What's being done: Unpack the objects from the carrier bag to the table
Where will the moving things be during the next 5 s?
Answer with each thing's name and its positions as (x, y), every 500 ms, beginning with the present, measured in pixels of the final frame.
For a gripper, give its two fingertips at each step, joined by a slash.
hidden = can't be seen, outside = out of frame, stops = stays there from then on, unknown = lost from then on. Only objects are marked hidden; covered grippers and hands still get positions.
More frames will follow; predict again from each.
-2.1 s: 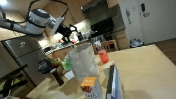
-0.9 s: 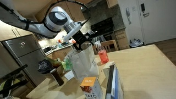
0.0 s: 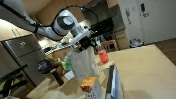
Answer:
white carrier bag: (83, 64) (86, 63) (85, 63) (85, 62) (86, 63) (86, 62) (86, 62) (86, 63) (86, 63) (87, 64) (90, 62)
cream cardboard box: (111, 72) (111, 72) (111, 72) (111, 72) (111, 72) (111, 72) (111, 72) (111, 72) (111, 72) (111, 72) (114, 71)
gripper: (97, 51)/(91, 56) (95, 44)/(94, 45) (94, 35)/(94, 35) (99, 36)/(94, 40) (105, 42)/(95, 49) (102, 32)/(93, 40) (96, 33)/(87, 40) (98, 44)/(89, 50) (100, 51)/(93, 54) (97, 50)/(96, 51) (96, 48)/(96, 48)

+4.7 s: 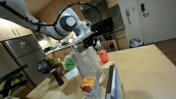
white carrier bag: (88, 64) (91, 61) (97, 56) (100, 57) (100, 62) (99, 66) (99, 68) stops
cream cardboard box: (111, 72) (116, 70) (127, 68) (133, 67) stops
gripper: (96, 50)/(96, 50) (96, 45)/(96, 45) (97, 34)/(96, 35) (97, 41)/(96, 42) (92, 52)/(91, 54) (88, 54)/(83, 60) (85, 44)/(78, 51) (92, 48)/(89, 50) (94, 55)/(94, 55) (94, 62)/(94, 62) (95, 66)/(94, 66)

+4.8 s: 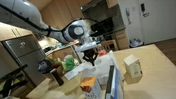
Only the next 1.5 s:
gripper: (94, 65)/(94, 65) (98, 62)/(98, 62) (100, 56)/(96, 58) (101, 40)/(92, 46)

